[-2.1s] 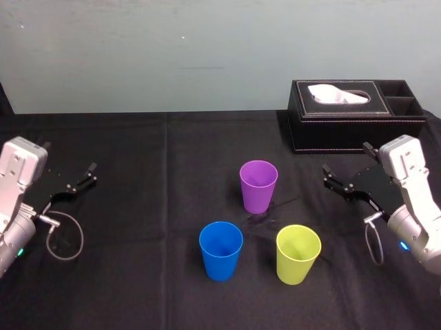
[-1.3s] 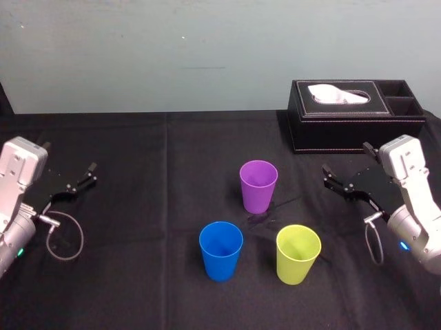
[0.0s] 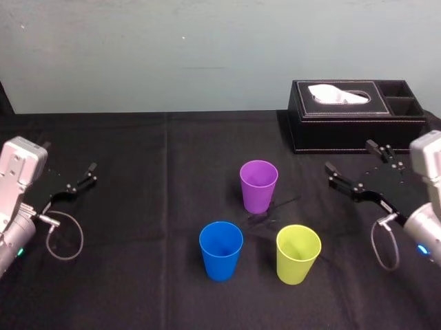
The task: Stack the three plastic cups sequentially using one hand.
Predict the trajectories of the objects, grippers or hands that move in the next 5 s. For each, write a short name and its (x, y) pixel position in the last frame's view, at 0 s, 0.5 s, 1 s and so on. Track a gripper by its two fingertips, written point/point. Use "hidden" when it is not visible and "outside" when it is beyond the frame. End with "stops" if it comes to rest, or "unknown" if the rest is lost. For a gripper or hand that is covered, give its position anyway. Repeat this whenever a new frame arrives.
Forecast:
robot's right gripper: (326, 162)/(364, 142) (335, 181)/(370, 156) (342, 220)/(370, 187) (328, 261)/(350, 224) (311, 276)/(331, 239) (301, 281)/(319, 245) (295, 275)/(313, 240) (284, 270)/(302, 234) (279, 264)/(298, 230) (276, 258)/(294, 225) (277, 255)/(292, 228)

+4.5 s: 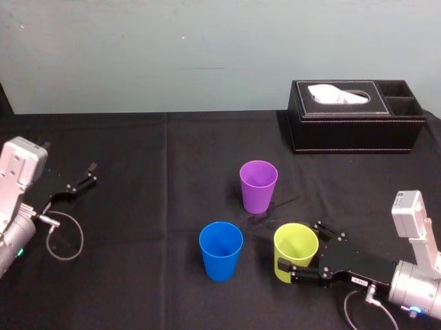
lime green plastic cup: (295, 252) (297, 245) (299, 239) (299, 226) (289, 189) (280, 153) (271, 151) (267, 151) (265, 154) (263, 158) (261, 162)
robot's right gripper: (276, 258)/(294, 225) (277, 255)/(292, 228) (278, 254)/(292, 229) (284, 227)/(301, 204) (284, 168)/(304, 147) (259, 153)/(280, 132) (250, 151)/(271, 132) (247, 151)/(268, 132) (243, 155)/(264, 135) (243, 159)/(263, 139) (243, 162)/(262, 143)

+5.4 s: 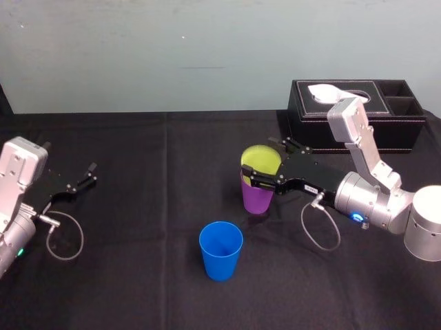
lime green plastic cup: (260, 172) (258, 181) stops
robot's right gripper: (241, 165)/(265, 141) (240, 166)/(267, 140) (255, 180)/(280, 151) (257, 235)/(278, 200) (247, 270)/(264, 230) (237, 276)/(254, 236) (229, 274)/(244, 235) (223, 273)/(238, 234) (216, 270)/(231, 231) (209, 266)/(224, 228) (203, 263)/(218, 225)

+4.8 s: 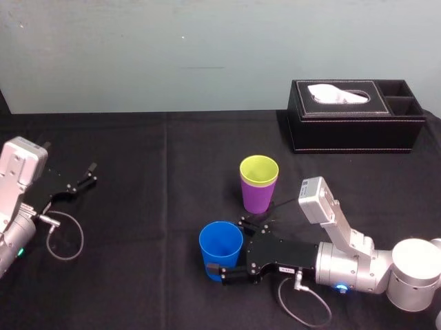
blue plastic cup: (220, 250) (220, 250) (221, 250) (230, 235) (244, 201) (256, 167) (263, 151) (266, 147) (263, 150) (262, 155) (261, 159)
robot's right gripper: (204, 264)/(219, 225) (204, 261)/(218, 227) (205, 258)/(216, 230) (213, 244)/(226, 216) (227, 206)/(243, 180) (238, 167)/(256, 144) (246, 152)/(265, 130) (247, 148)/(267, 128) (245, 152)/(265, 132) (244, 156)/(263, 136) (244, 161)/(263, 142)

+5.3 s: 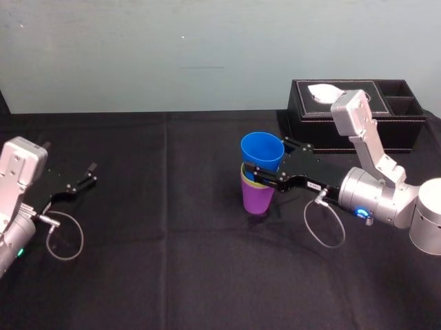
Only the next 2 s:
blue plastic cup: (261, 159) (259, 177) stops
robot's right gripper: (244, 161)/(263, 141) (241, 165)/(267, 138) (241, 165)/(267, 138) (272, 148)/(303, 124) (300, 154)/(333, 135)

